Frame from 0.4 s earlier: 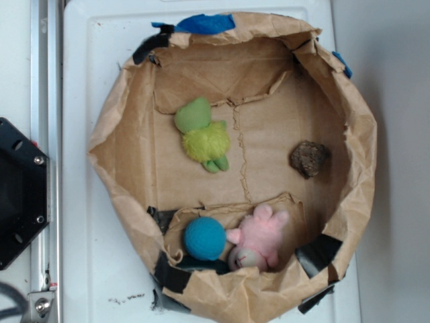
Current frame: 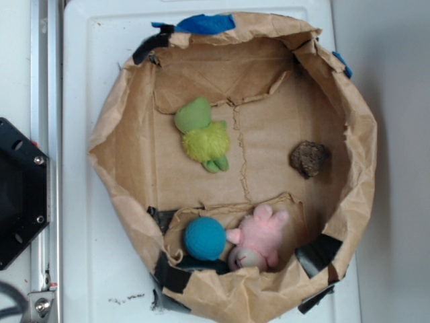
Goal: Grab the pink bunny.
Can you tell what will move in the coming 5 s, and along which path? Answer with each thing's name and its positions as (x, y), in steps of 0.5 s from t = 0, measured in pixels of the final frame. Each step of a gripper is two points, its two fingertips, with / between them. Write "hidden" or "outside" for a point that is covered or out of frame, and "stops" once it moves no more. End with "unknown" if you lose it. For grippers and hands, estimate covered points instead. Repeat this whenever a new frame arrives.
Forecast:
black robot gripper: outside outside (165, 138)/(183, 210) (182, 141)/(199, 213) (259, 138)/(267, 214) (227, 144)/(246, 215) (220, 145)/(242, 215) (240, 154)/(253, 220) (262, 185)/(263, 246) (227, 207)/(240, 265) (227, 219)/(241, 273)

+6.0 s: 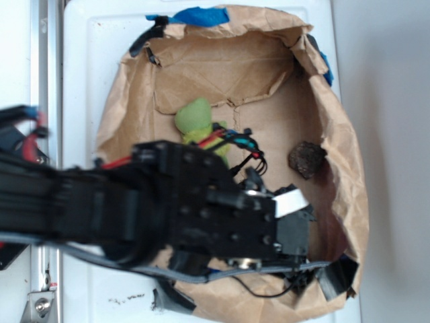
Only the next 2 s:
pink plush bunny: hidden hidden (234, 223) (235, 204) (235, 174)
blue ball: hidden hidden (212, 184) (198, 185) (175, 187)
dark green toy cucumber: hidden hidden (198, 248) (201, 257) (206, 271)
black robot gripper: (259, 212)/(263, 259) (252, 195)/(263, 244) (246, 178)/(262, 228) (244, 151)/(265, 202) (246, 118)/(270, 168)

